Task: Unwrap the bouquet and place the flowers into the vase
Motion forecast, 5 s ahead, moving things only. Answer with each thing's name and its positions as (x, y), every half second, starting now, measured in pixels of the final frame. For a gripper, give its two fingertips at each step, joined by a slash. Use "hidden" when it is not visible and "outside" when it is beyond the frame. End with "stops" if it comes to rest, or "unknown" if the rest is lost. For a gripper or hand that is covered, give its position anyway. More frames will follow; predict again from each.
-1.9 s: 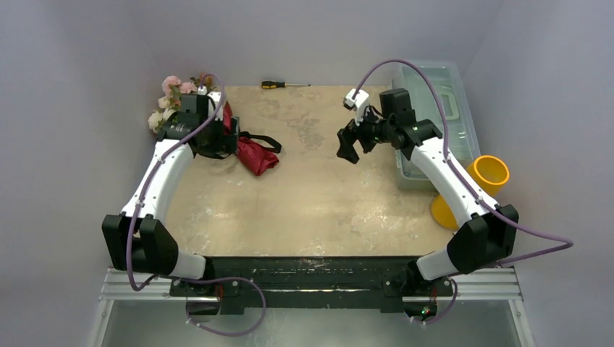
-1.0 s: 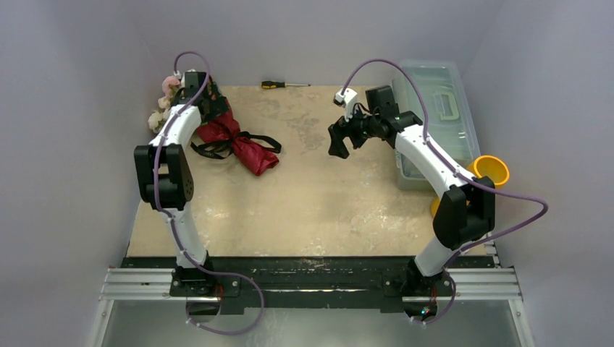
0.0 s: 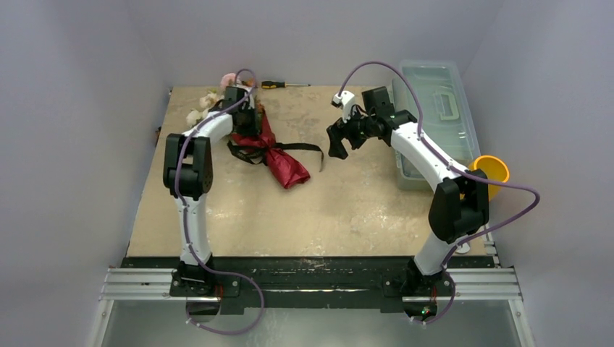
flower bouquet in red wrapping: (249, 132) (261, 136) (272, 139) (279, 141) stops
black ribbon: (272, 150) (279, 159) (287, 167) (292, 172) (292, 172) (294, 170) (295, 172) (295, 171) (294, 171) (298, 170) (305, 165)
robot's left gripper: (258, 134)/(261, 134) (284, 147)/(289, 148) (257, 118)/(271, 127) (274, 141)/(279, 167) (294, 155)/(291, 181) stops
robot's right gripper: (329, 154)/(345, 138) (331, 170)/(345, 156) (325, 163)/(336, 148) (311, 170)/(319, 158) (308, 176)/(315, 165) (311, 178)/(313, 174) (313, 180)/(320, 166) (312, 178)/(318, 167) (316, 175)/(316, 175) (323, 173)/(323, 173) (338, 161)/(338, 161)

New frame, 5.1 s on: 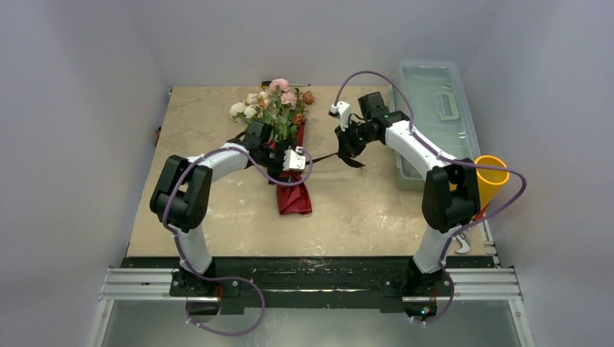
black ribbon: (307, 163) (315, 151) (323, 139) (327, 132) (329, 130) (330, 128) (325, 153) (314, 157) (320, 163) stops
robot's left gripper: (293, 157)/(291, 181) (291, 157)/(289, 181) (291, 157)/(289, 181) (291, 157)/(289, 181) (290, 157)/(288, 181) (288, 154)/(287, 179) (284, 126)/(289, 152) (242, 140)/(250, 154) (254, 166)/(256, 176) (262, 167)/(263, 177) (258, 162)/(260, 173)
robot's right gripper: (339, 155)/(339, 155) (354, 126)/(354, 126) (365, 105)/(365, 105) (373, 89)/(373, 89) (384, 74)/(384, 74) (384, 75)/(384, 75) (369, 109)/(369, 109) (354, 133)/(354, 133) (345, 142)/(353, 136) (344, 135)/(353, 129) (344, 135)/(352, 129)

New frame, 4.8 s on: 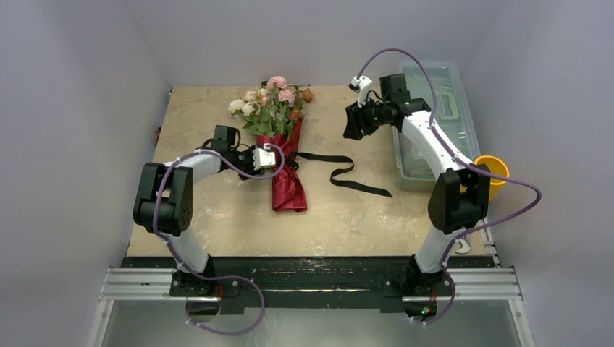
flower bouquet in red wrapping: (279, 135) (279, 135) (281, 135) (282, 135) (256, 144) (254, 146) (253, 147) (253, 147) (253, 147) (263, 142) (275, 138)
black ribbon: (320, 163) (320, 163) (322, 162) (323, 162) (308, 166) (301, 164) (272, 161) (274, 162) (274, 162) (283, 160) (289, 162)
robot's left gripper: (262, 163)/(263, 174) (260, 159)/(262, 172) (265, 164)/(266, 172) (270, 170)/(270, 170) (263, 132)/(263, 132) (263, 126)/(263, 126) (172, 78)/(172, 78) (152, 119)/(167, 122) (204, 167)/(215, 181) (244, 197)/(247, 206) (280, 184)/(285, 198)
robot's right gripper: (344, 135)/(352, 129) (343, 136)/(352, 130) (344, 139)/(352, 133) (342, 140)/(351, 135) (341, 150)/(349, 145) (339, 149)/(347, 144) (338, 149)/(346, 144) (338, 149)/(346, 144) (338, 154)/(346, 149) stops

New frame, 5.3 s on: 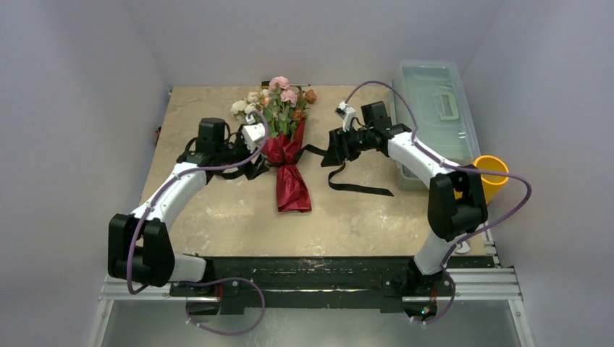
robot's left gripper: (260, 152)/(271, 169) (274, 160)/(285, 185) (287, 146)/(293, 172) (288, 149)/(291, 174) (288, 151)/(291, 176) stops
robot's right gripper: (321, 165)/(331, 160) (302, 168)/(310, 168) (293, 155)/(301, 158) (293, 157)/(299, 160) (295, 157)/(297, 158) (295, 155)/(295, 155) (294, 150)/(294, 150) (298, 144)/(303, 147) (296, 147)/(303, 154) (291, 143)/(296, 151) (289, 150)/(290, 152)

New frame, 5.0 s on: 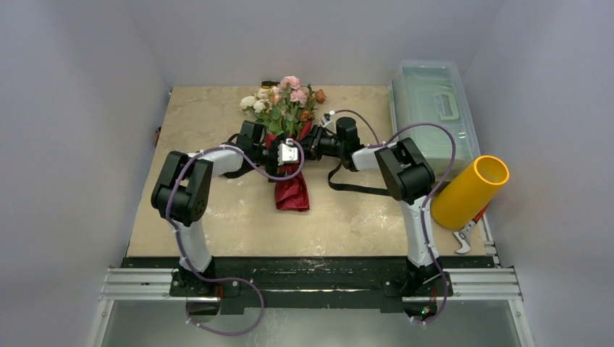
robot's left gripper: (291, 154)/(291, 178) (291, 153)/(292, 177) (292, 155)/(291, 178) (294, 153)/(293, 177) (285, 139)/(291, 165) (264, 153)/(267, 170) (267, 162)/(269, 176) (270, 163)/(270, 167) (282, 161)/(282, 161) (284, 156)/(284, 156) (294, 164)/(294, 164)
robot's right gripper: (289, 150)/(290, 152) (292, 149)/(292, 149) (299, 147)/(299, 147) (308, 150)/(308, 150) (303, 146)/(314, 153) (293, 168)/(306, 174) (289, 173)/(299, 179) (296, 179)/(296, 179) stops

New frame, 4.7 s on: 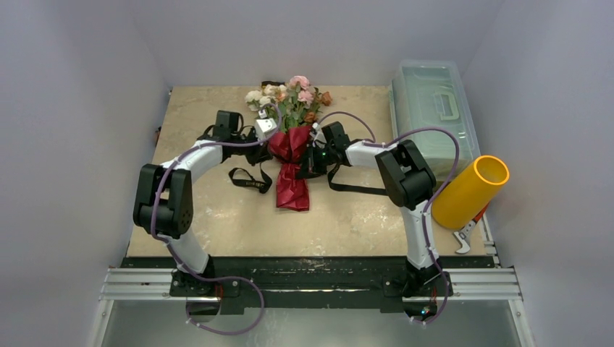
robot's left gripper: (273, 157)/(273, 157) (301, 162)/(301, 162) (273, 154)/(273, 154) (262, 170)/(262, 170) (263, 144)/(270, 169) (289, 151)/(290, 177) stops
robot's right gripper: (298, 178)/(298, 178) (299, 179)/(299, 179) (299, 178)/(299, 178) (296, 176)/(301, 178) (302, 160)/(314, 165) (300, 149)/(308, 160) (302, 139)/(306, 147) (303, 140)/(303, 140) (303, 135)/(303, 135) stops

